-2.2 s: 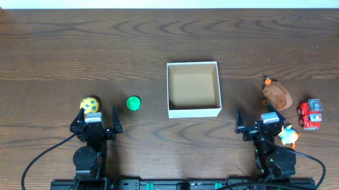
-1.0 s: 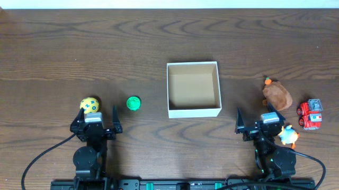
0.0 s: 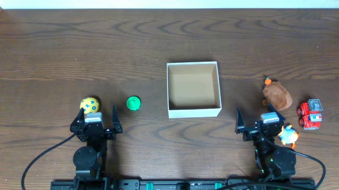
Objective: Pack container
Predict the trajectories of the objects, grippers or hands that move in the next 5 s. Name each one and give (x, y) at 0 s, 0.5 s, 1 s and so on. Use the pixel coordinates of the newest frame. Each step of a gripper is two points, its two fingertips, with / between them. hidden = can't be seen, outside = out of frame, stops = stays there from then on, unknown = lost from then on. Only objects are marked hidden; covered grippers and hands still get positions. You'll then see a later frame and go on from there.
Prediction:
robot's left gripper: (83, 109)/(113, 106) (83, 109)/(113, 106) (83, 109)/(113, 106) (83, 109)/(113, 106) (85, 110)/(113, 106) (82, 104)/(111, 100) (79, 105)/(110, 100) (81, 109)/(111, 105) stops
robot's right gripper: (238, 109)/(267, 104) (238, 109)/(267, 104) (238, 109)/(267, 104) (238, 109)/(267, 104) (238, 108)/(266, 104) (245, 105)/(274, 104) (286, 98)/(320, 108) (303, 95)/(333, 109) (319, 85)/outside (314, 104)/outside (299, 115)/(325, 120)

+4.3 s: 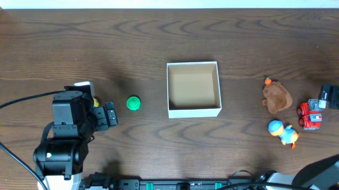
red toy fire truck: (310, 115) (310, 115) (310, 115) (311, 115) (311, 115) (315, 111) (299, 70) (231, 58) (203, 81) (204, 87) (204, 86)
robot's right gripper: (320, 99)/outside (302, 112)/(330, 118) (300, 116)/(325, 120) (306, 115)/(323, 118) (308, 115)/(321, 117) (311, 111)/(323, 114) (300, 69)/(313, 69) (216, 61)/(227, 59) (199, 80)/(209, 79) (198, 84)/(211, 84) (238, 38)/(271, 41)

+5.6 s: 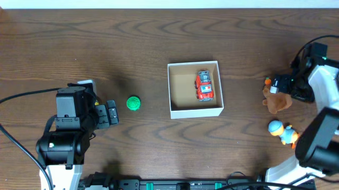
brown capybara plush: (277, 96) (273, 92) (251, 47) (191, 74) (186, 83) (190, 85) (188, 86) stops
blue and orange toy duck: (284, 133) (284, 133) (284, 133) hidden hidden (284, 133) (284, 133) (284, 133) (284, 133) (283, 134) (275, 130)
robot's right gripper: (273, 92)/(298, 99) (272, 97)/(277, 98) (248, 50)/(255, 50) (190, 76)/(195, 75) (182, 84)/(187, 84) (187, 84)/(195, 86) (182, 77)/(199, 79) (236, 54)/(265, 65) (297, 86)/(322, 110) (275, 115)/(288, 139) (278, 127)/(282, 134)

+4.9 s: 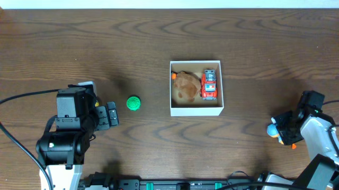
blue and orange toy duck: (281, 135) (252, 111) (223, 88) (204, 85) (198, 92) (199, 97) (200, 99) stops
robot's left gripper: (83, 112)/(112, 107) (83, 112)/(112, 107) (83, 112)/(112, 107) (83, 112)/(112, 108) (83, 112)/(112, 108) (83, 113)/(112, 108) (83, 113)/(112, 108) (83, 113)/(112, 108) (83, 113)/(112, 109) (90, 102)/(118, 97) (74, 109)/(97, 95)
robot's right gripper: (277, 124)/(283, 137) (279, 120)/(282, 125) (225, 77)/(228, 76) (194, 97)/(196, 95) (188, 100)/(203, 88) (202, 85)/(202, 85) (199, 104)/(199, 104) (195, 102)/(197, 100) (216, 72)/(244, 67) (260, 78)/(288, 85) (257, 82)/(283, 90)

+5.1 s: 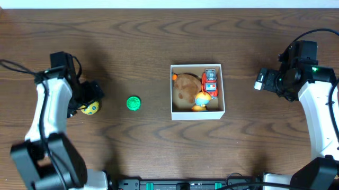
yellow ball with blue marks: (90, 106) (90, 106) (92, 101) (109, 79) (166, 73) hidden (181, 107) stops
robot's left gripper: (77, 111)/(100, 98) (85, 115)/(103, 105) (90, 112)/(97, 108) (106, 73)/(115, 71) (171, 85)/(179, 87) (171, 95)/(192, 102) (123, 78)/(152, 78) (116, 99)/(141, 94) (121, 106)/(144, 102) stops

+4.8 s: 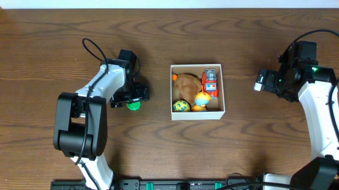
green ridged round toy: (133, 103) (133, 103) (132, 105) hidden hidden hidden (179, 96) stops
robot's left gripper: (121, 105)/(144, 100) (123, 107)/(141, 103) (126, 107)/(138, 105) (129, 86)/(141, 84) (179, 87)/(192, 91) (167, 90)/(192, 99) (110, 60)/(141, 58) (85, 65)/(115, 58) (79, 115)/(109, 107) (79, 128)/(108, 118) (79, 128)/(108, 118)
robot's right gripper: (256, 84)/(282, 92) (256, 84)/(282, 92) (256, 84)/(282, 92) (256, 83)/(282, 92) (256, 84)/(282, 92) (256, 84)/(282, 92) (238, 61)/(266, 62) (245, 54)/(276, 55) (262, 98)/(295, 103) (264, 113)/(297, 119) (261, 127)/(293, 133)

